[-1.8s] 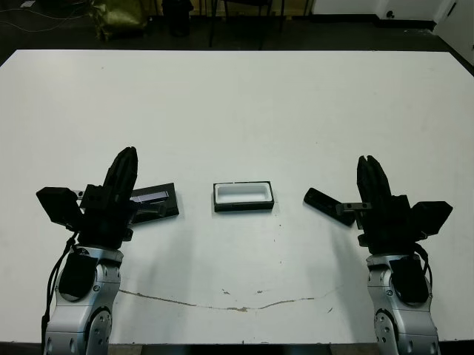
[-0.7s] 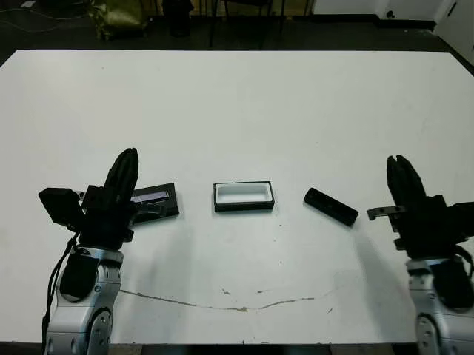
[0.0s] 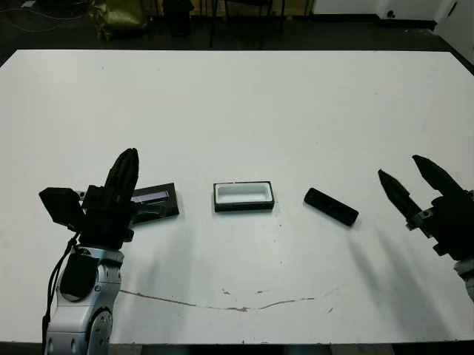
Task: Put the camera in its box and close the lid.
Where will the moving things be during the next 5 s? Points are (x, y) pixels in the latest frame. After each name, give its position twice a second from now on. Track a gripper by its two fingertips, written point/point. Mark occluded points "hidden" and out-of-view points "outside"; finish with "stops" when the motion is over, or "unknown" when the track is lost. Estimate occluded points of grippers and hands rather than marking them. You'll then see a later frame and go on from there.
slim black camera: (331, 206) (331, 206) (331, 206) (331, 206) (331, 206) (331, 206) (331, 206) (331, 202) (330, 198) (331, 199) (317, 188)
right gripper: (379, 169)/(413, 155) (359, 196)/(396, 168) (348, 213)/(382, 176) (348, 215)/(372, 181) (341, 218)/(360, 189) (335, 223)/(352, 197) (332, 223)/(354, 191) (328, 213)/(348, 184) (321, 204)/(332, 186) (319, 203)/(327, 190) (307, 194)/(314, 179)

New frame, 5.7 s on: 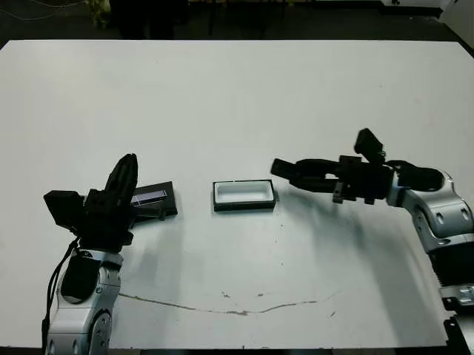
slim black camera: (298, 174) (281, 160) (258, 180) (254, 190) (249, 189) (248, 186) (248, 187) (242, 189) (240, 190) (243, 187) (246, 184)
right gripper: (289, 182)/(295, 163) (273, 171)/(278, 149) (250, 189)/(254, 168) (247, 199)/(250, 179) (242, 197)/(244, 177) (241, 195)/(243, 175) (242, 196)/(243, 176) (238, 198)/(237, 180) (237, 199)/(236, 180) (240, 197)/(240, 177) (242, 195)/(243, 175)

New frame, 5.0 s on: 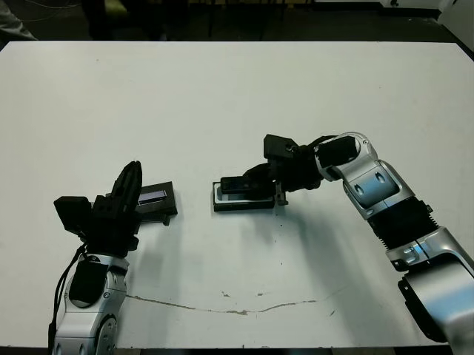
right gripper: (242, 195)/(243, 175) (244, 192)/(244, 170) (251, 192)/(250, 171) (252, 198)/(249, 176) (248, 200)/(245, 178) (247, 200)/(244, 179) (248, 204)/(243, 177) (250, 209)/(243, 175) (256, 207)/(240, 158) (241, 143)/(251, 93) (275, 127)/(288, 111)

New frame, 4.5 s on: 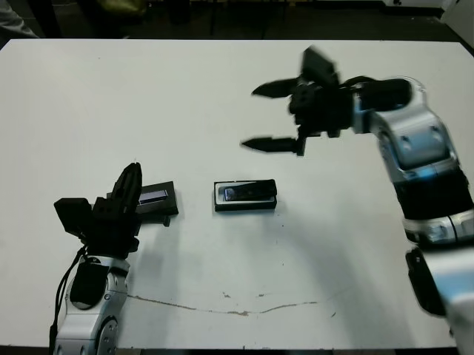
left gripper: (133, 163)/(139, 163) (133, 163)/(139, 163) (133, 163)/(139, 163) (134, 163)/(140, 163) (134, 163)/(140, 163) (134, 163)/(140, 163) (133, 164)/(139, 164) (133, 164)/(139, 164) (126, 162)/(132, 162) (87, 144)/(95, 149) (99, 137)/(113, 160)
right gripper: (241, 143)/(251, 93) (275, 127)/(288, 111) (279, 152)/(285, 145) (281, 162)/(286, 156) (280, 166)/(285, 162) (272, 180)/(277, 175) (270, 185)/(275, 181) (275, 175)/(280, 171) (319, 153)/(326, 150) (345, 171)/(352, 169) (349, 177)/(355, 175)

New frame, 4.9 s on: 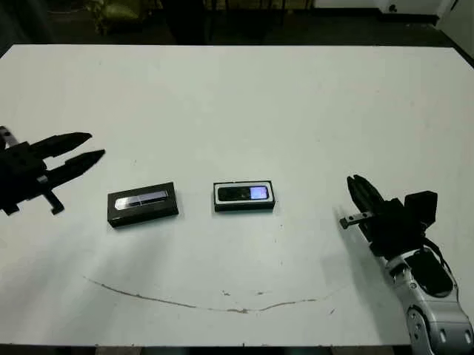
black box lid: (142, 204) (142, 204) (142, 204) (142, 204) (142, 204) (142, 204) (142, 204) (142, 204) (142, 204) (146, 193) (152, 179)
left gripper: (92, 135)/(105, 151) (127, 141)/(143, 197) (131, 152)/(145, 206) (136, 163)/(146, 214) (139, 172)/(147, 220) (139, 182)/(144, 226) (139, 184)/(144, 227) (136, 187)/(143, 226) (132, 190)/(140, 224) (133, 180)/(142, 213) (136, 167)/(145, 198)

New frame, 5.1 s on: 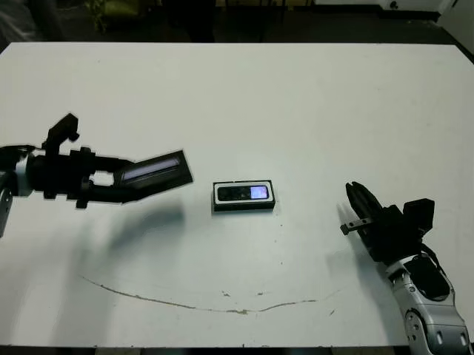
black box lid: (153, 176) (199, 144) (221, 171) (227, 173) (233, 175) (234, 179) (235, 183) (241, 184) (244, 185) (246, 186) (251, 187)
left gripper: (136, 164)/(145, 195) (180, 132)/(198, 168) (204, 152)/(216, 191) (210, 155)/(220, 192) (217, 157)/(225, 192) (218, 163)/(227, 197) (220, 168)/(228, 201) (225, 169)/(233, 201) (228, 169)/(236, 201) (230, 170)/(238, 202) (234, 173)/(242, 202)
right gripper: (347, 183)/(354, 182) (338, 187)/(344, 185) (333, 190)/(340, 189) (333, 191)/(339, 190) stops

